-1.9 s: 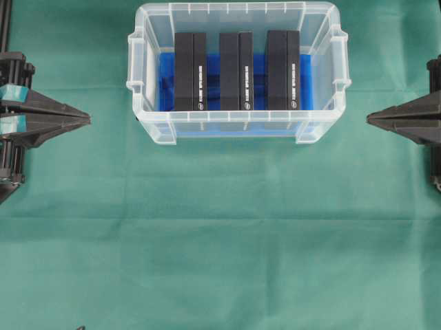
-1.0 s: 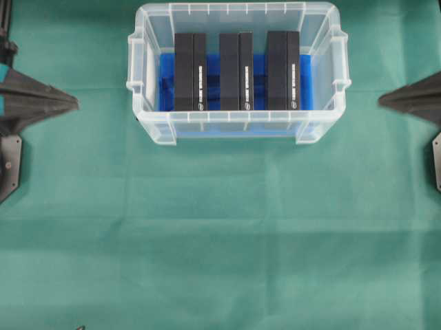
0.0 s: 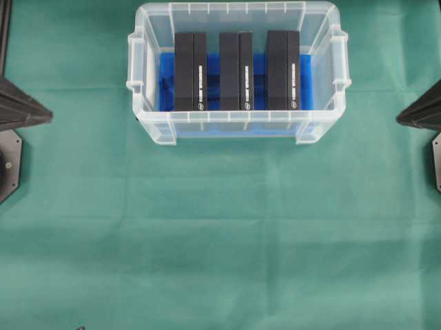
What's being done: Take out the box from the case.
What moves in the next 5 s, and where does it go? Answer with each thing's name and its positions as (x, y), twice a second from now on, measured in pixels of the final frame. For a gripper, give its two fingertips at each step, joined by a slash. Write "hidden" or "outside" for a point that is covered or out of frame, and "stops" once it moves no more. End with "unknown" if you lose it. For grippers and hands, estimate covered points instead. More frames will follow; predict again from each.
robot's left gripper: (45, 114)/(45, 115) (23, 134)/(23, 134) (21, 134)/(21, 135) (1, 135)/(1, 135) (1, 121)/(1, 121) (8, 71)/(8, 71) outside/(17, 62) outside/(31, 61) stops
robot's right gripper: (403, 123)/(403, 121) outside outside outside outside (437, 47)/(439, 47) (428, 37)/(431, 37) (406, 36)/outside (406, 35)/outside (377, 32)/(433, 35) (304, 29)/(359, 29)

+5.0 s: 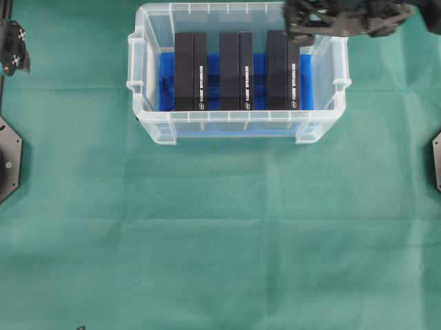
robot's right gripper: (302, 29)/(357, 28) (245, 36)/(300, 37) (207, 48)/(262, 49) (206, 51)/(261, 52) (206, 51)/(261, 52) (207, 51)/(261, 51) (206, 52)/(260, 52) (211, 59)/(263, 58) (212, 60)/(262, 60) (210, 61)/(259, 61) (210, 66)/(258, 66)

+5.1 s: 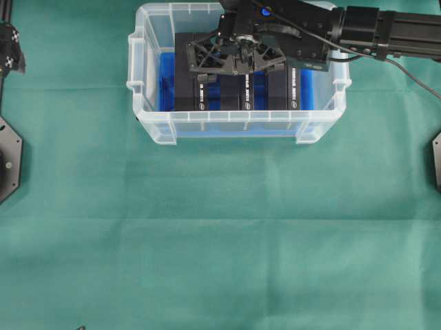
black rectangular box: (236, 72) (236, 72) (236, 72) (238, 70) (240, 69) (244, 62) (249, 50) (251, 43) (252, 43) (252, 42) (250, 57)
robot's right gripper: (210, 67)/(258, 66) (210, 69)/(257, 69) (217, 68)/(251, 70) (221, 69)/(254, 71) (221, 59)/(257, 61) (219, 44)/(258, 46) (228, 19)/(272, 22) (230, 11)/(276, 15) stops

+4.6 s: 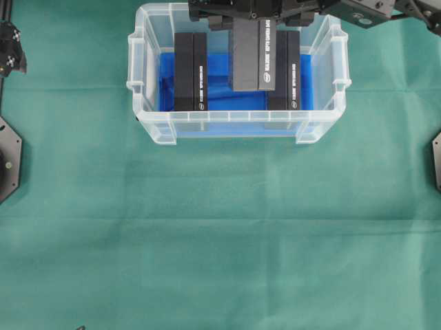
black rectangular box: (252, 42) (249, 61) (247, 79) (249, 129) (251, 189) (252, 206) (247, 221) (244, 230) (243, 232) (245, 230) (249, 222)
robot's right gripper: (230, 12)/(276, 15) (231, 11)/(276, 15) (224, 35)/(270, 38) (223, 109)/(271, 109) (228, 175)/(277, 175) (230, 186)/(279, 187) (220, 201)/(264, 200) (221, 220)/(258, 220) (224, 220)/(260, 220) (226, 219)/(261, 219) (220, 217)/(270, 216)

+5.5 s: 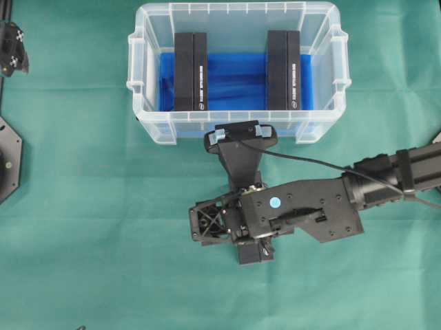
robot's left gripper: outside/(29, 61) outside/(29, 62) outside/(29, 62) outside/(27, 62) outside/(24, 64) outside/(27, 62) outside/(29, 62) outside/(29, 62) outside/(29, 63) outside/(33, 63) (17, 50)/(69, 55)
robot's right gripper: (216, 218)/(266, 217) (221, 211)/(276, 212) (223, 200)/(284, 201) (234, 198)/(295, 198) (289, 196)/(349, 196) (374, 183)/(434, 184) (369, 140)/(426, 139) (374, 70)/(430, 68) (384, 46)/(438, 45) stops

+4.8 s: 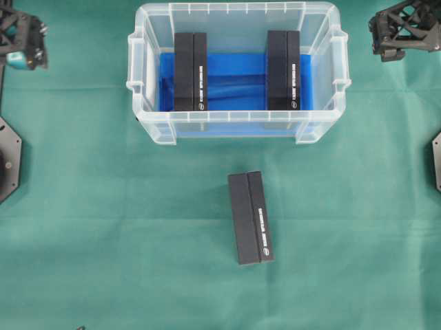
robot's left gripper: outside/(49, 58) (54, 45)/(108, 52) (120, 47)/(176, 55) (154, 41)/(210, 49) (159, 43)/(215, 52) (159, 44)/(215, 52) (160, 45)/(216, 53) (160, 46)/(216, 54) (165, 49)/(220, 57) (165, 65)/(217, 72) (170, 75)/(219, 80)

